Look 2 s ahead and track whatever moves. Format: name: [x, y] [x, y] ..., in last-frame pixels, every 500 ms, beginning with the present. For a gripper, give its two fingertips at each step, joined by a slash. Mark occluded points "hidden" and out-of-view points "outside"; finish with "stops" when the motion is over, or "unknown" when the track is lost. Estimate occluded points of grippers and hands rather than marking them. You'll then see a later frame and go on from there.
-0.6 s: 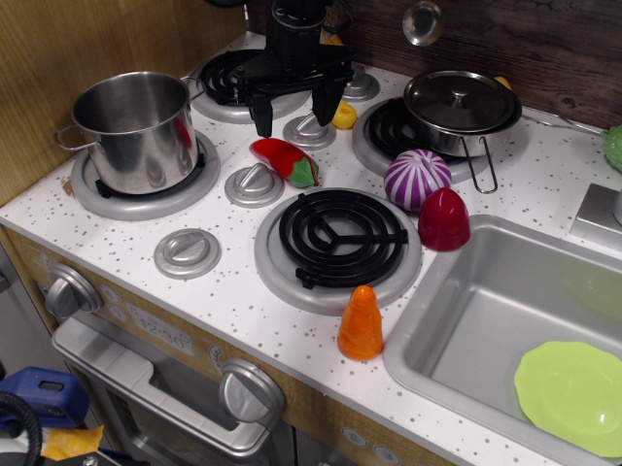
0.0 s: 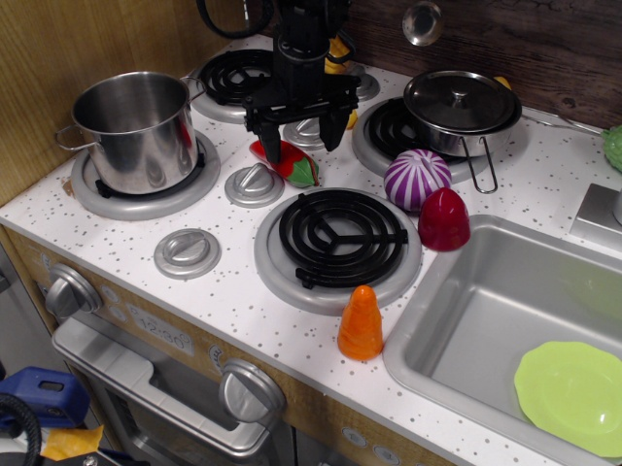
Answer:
red toy chili pepper: [287, 161] [298, 157] [275, 120] [208, 44] [145, 25]
black robot gripper: [274, 162]/[330, 150] [278, 174]/[327, 162] [254, 135]/[298, 129] [182, 55]/[236, 61] [117, 36]/[171, 45]

